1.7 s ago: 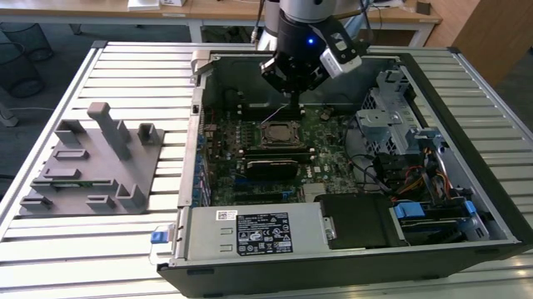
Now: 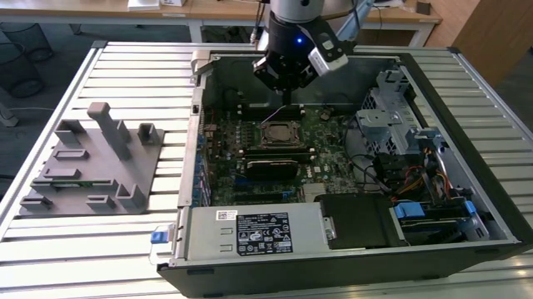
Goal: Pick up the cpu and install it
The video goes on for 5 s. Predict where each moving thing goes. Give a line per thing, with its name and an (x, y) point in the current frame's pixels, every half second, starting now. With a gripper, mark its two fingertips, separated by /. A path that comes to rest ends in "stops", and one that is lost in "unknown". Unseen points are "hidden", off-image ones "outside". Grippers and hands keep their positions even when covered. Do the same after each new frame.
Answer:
gripper: (284, 108)/(284, 108) (283, 108)/(283, 108) (280, 111)/(280, 111) (276, 110)/(276, 110) stops

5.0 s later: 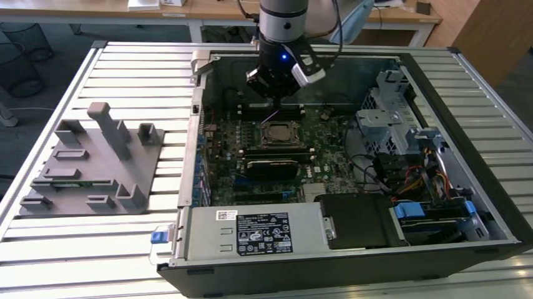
gripper: (275, 113)/(274, 113) (275, 114)/(275, 114) (282, 117)/(282, 117) (282, 117)/(281, 117) (282, 118)/(281, 118) (282, 119)/(281, 119) (282, 120)/(282, 120) stops

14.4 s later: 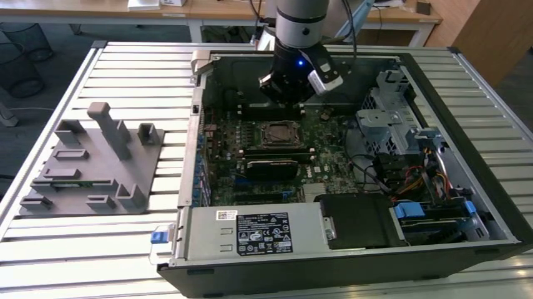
gripper: (286, 119)/(286, 119) (286, 120)/(286, 120) (287, 125)/(287, 125) (288, 129)/(287, 129) (288, 130)/(288, 130) (288, 130)/(288, 130) (288, 131)/(288, 131) stops

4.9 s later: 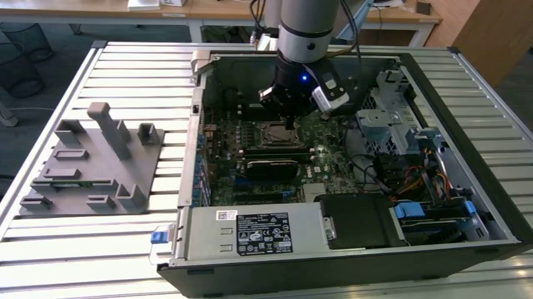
gripper: (287, 132)/(287, 132) (286, 138)/(286, 138) (285, 140)/(284, 140) (276, 143)/(276, 143) (272, 145)/(272, 145) (270, 146)/(269, 146) (270, 147)/(269, 147) (269, 149)/(268, 149) (265, 150)/(265, 150) stops

